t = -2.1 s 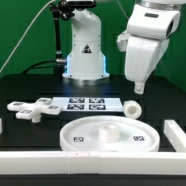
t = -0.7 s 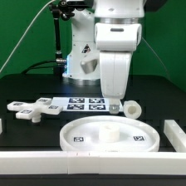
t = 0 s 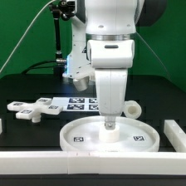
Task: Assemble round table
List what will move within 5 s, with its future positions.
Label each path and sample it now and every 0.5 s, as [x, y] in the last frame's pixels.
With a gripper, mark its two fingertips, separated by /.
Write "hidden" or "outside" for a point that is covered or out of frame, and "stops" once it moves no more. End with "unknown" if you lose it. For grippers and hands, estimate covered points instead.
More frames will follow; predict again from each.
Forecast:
white round tabletop: [110, 136] [110, 136] [110, 136] [110, 136] [122, 137] stops
gripper: [110, 128]/[109, 115] [108, 138]/[107, 123] [108, 134]/[107, 126] [108, 135]/[107, 126] [120, 135]/[120, 126] [121, 135]/[121, 126] [120, 136]/[121, 121] [117, 115]/[123, 103] [118, 114]/[127, 103] [109, 109]/[132, 102] [112, 108]/[141, 103]

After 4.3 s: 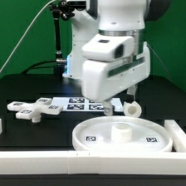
gripper: [111, 112]/[128, 103] [112, 108]/[139, 103] [112, 107]/[142, 105] [118, 108]/[147, 106] [118, 106]/[145, 105] [120, 105]/[148, 105] [118, 104]/[145, 104] [121, 111]/[147, 110] [126, 111]/[142, 111] [126, 111]/[142, 111] [123, 99]/[140, 95]

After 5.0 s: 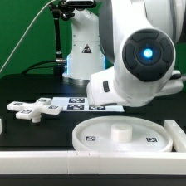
white cylindrical table leg: hidden hidden hidden [130, 82] [123, 84] [117, 95] [120, 101] [123, 107] [124, 110] stops
gripper: [123, 99]/[140, 95] [124, 99]/[141, 95] [121, 85]/[139, 79] [120, 83]/[139, 78] [112, 85]/[132, 81] [106, 91]/[126, 88] [114, 103]/[134, 100] [113, 107]/[133, 104] [114, 109]/[134, 106] stops

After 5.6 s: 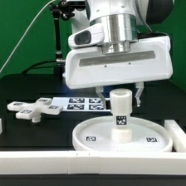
white round tabletop: [122, 137] [122, 137] [122, 137] [122, 137] [121, 137] [119, 136] stops
white cylindrical table leg: [121, 110] [120, 110] stops
gripper: [111, 109]/[132, 107] [108, 108]/[127, 107] [109, 108]/[125, 107] [113, 107]/[123, 107] [111, 103]/[132, 102] [109, 103]/[136, 101] [106, 102]/[139, 98] [104, 104]/[134, 98] [110, 104]/[131, 99] [111, 104]/[124, 99] [123, 105]/[119, 100]

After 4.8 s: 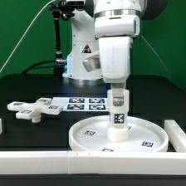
white round tabletop: [119, 136] [119, 136] [121, 137] [120, 137] [122, 137] [122, 136] [122, 136] [122, 136] [123, 136] [121, 136] [120, 136]
white cylindrical table leg: [118, 110] [118, 110] [119, 110] [121, 109] [124, 110] [123, 110] [121, 110] [120, 110] [122, 111] stops
gripper: [119, 105]/[121, 100] [123, 105]/[115, 100] [120, 106]/[116, 102] [118, 105]/[125, 102] [118, 106]/[132, 103] [113, 106]/[133, 104] [112, 106]/[132, 105] [111, 105]/[129, 105] [119, 105]/[127, 106] [124, 105]/[121, 109] [127, 100]/[129, 106]

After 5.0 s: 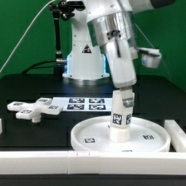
gripper: [127, 100]/[129, 106] [119, 100]/[136, 102] [109, 101]/[139, 98] [107, 102]/[139, 97] [106, 102]/[135, 96] [115, 105]/[131, 98] [116, 105]/[124, 99] [128, 106]/[120, 100] [127, 107]/[119, 102] [125, 107]/[120, 102] [121, 107]/[130, 103]

